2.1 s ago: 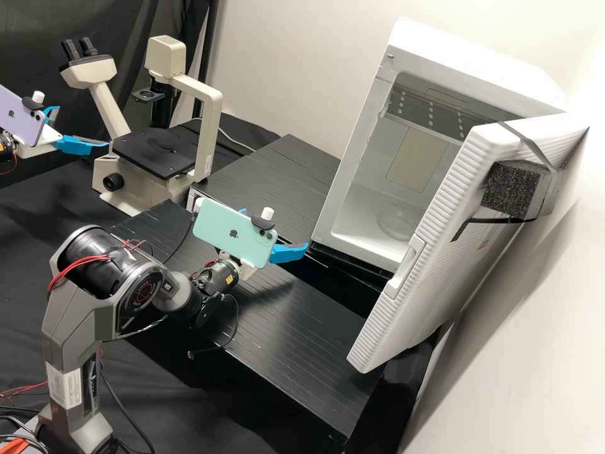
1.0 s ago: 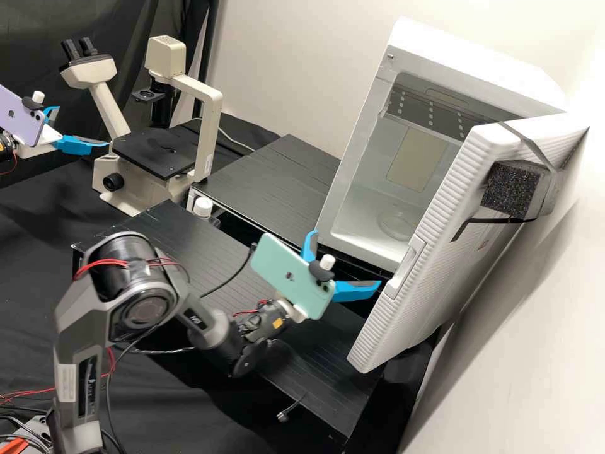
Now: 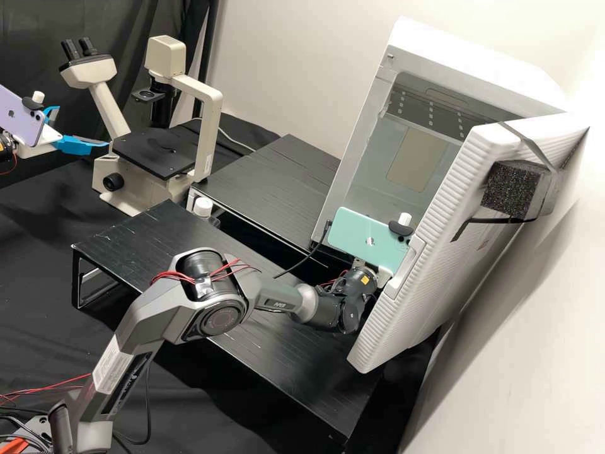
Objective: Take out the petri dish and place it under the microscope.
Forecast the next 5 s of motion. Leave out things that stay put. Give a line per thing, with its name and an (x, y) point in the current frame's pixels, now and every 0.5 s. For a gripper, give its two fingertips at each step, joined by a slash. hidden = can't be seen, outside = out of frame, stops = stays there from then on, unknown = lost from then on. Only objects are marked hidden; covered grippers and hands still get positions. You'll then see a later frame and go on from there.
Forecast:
robot's right gripper: (439, 253)/(369, 219) (435, 260)/(369, 226) (433, 249)/(367, 218) (432, 253)/(369, 219) (433, 253)/(371, 219) (418, 244)/(379, 224) (425, 250)/(363, 218) (427, 260)/(370, 219) (415, 250)/(379, 224) stops

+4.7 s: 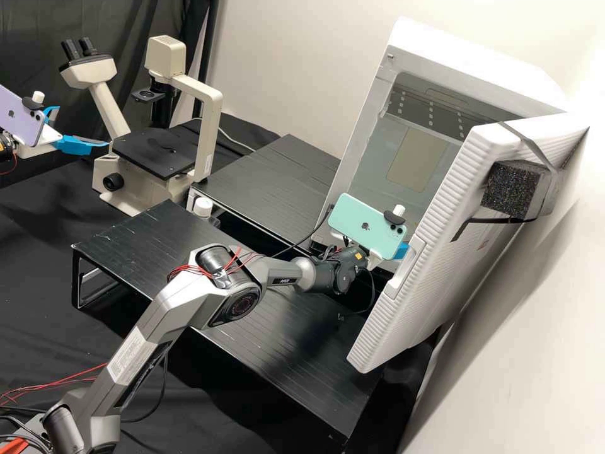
clear petri dish: hidden hidden hidden (396, 224) (381, 229) (365, 235) (369, 237) (380, 237) (385, 238) (391, 238) (397, 236)
robot's right gripper: (412, 250)/(376, 225) (410, 249)/(374, 225) (410, 249)/(374, 224) (411, 245)/(374, 221) (411, 237)/(371, 212) (383, 248)/(343, 222) (386, 250)/(346, 225) (396, 254)/(357, 229) (399, 255)/(360, 229) (419, 257)/(380, 230) (422, 254)/(382, 227)

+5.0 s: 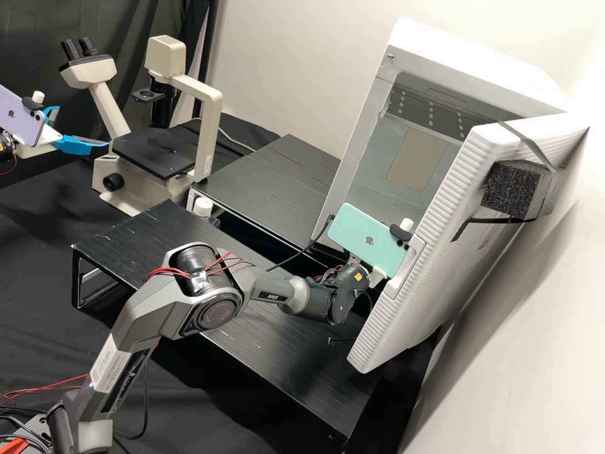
clear petri dish: (397, 236) (383, 233) (387, 233) (392, 236) (393, 236) hidden hidden hidden hidden hidden (391, 237)
robot's right gripper: (422, 254)/(382, 227) (403, 245)/(365, 219) (402, 246)/(364, 220) (413, 255)/(375, 228) (422, 265)/(363, 222) (426, 265)/(367, 223) (417, 252)/(380, 227) (417, 252)/(379, 227) (416, 255)/(379, 229) (415, 255)/(379, 229) (410, 254)/(373, 228)

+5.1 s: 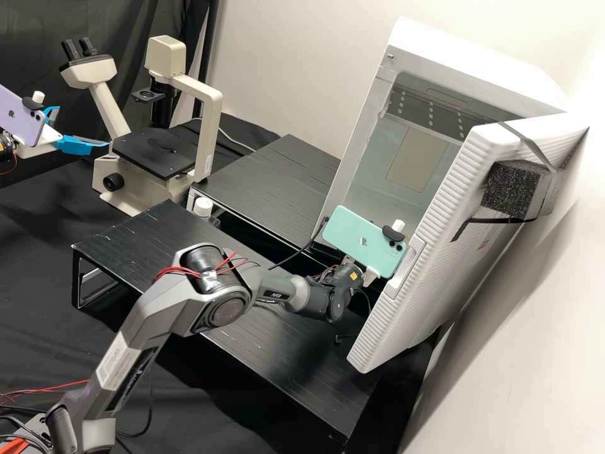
clear petri dish: (391, 237) (366, 253) (305, 252) (267, 243) (233, 220) (200, 198) (191, 194) (187, 192) (178, 174) (173, 161) (169, 151)
robot's right gripper: (411, 255)/(373, 229) (390, 271)/(351, 238) (334, 268)/(292, 236) (295, 262)/(252, 233) (234, 207)/(186, 190) (219, 199)/(171, 184) (217, 202)/(169, 187) (215, 203)/(168, 188) (200, 176)/(154, 165) (199, 155)/(154, 147) (189, 151)/(146, 144)

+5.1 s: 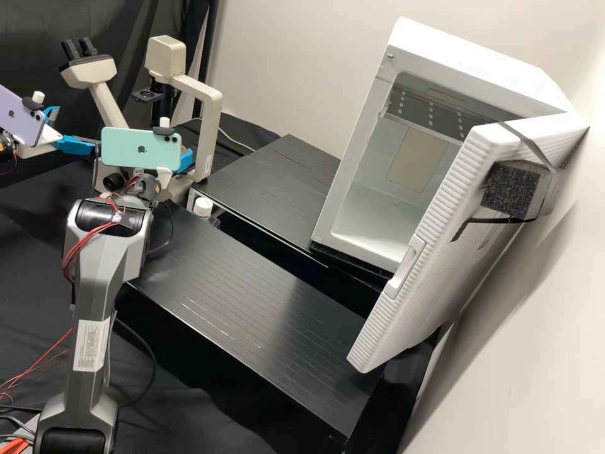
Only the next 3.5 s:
robot's right gripper: (189, 152)/(146, 145) (188, 151)/(147, 143) (190, 149)/(150, 139) (188, 149)/(149, 139) (199, 153)/(136, 141) (200, 158)/(137, 144) (200, 154)/(130, 140) unknown

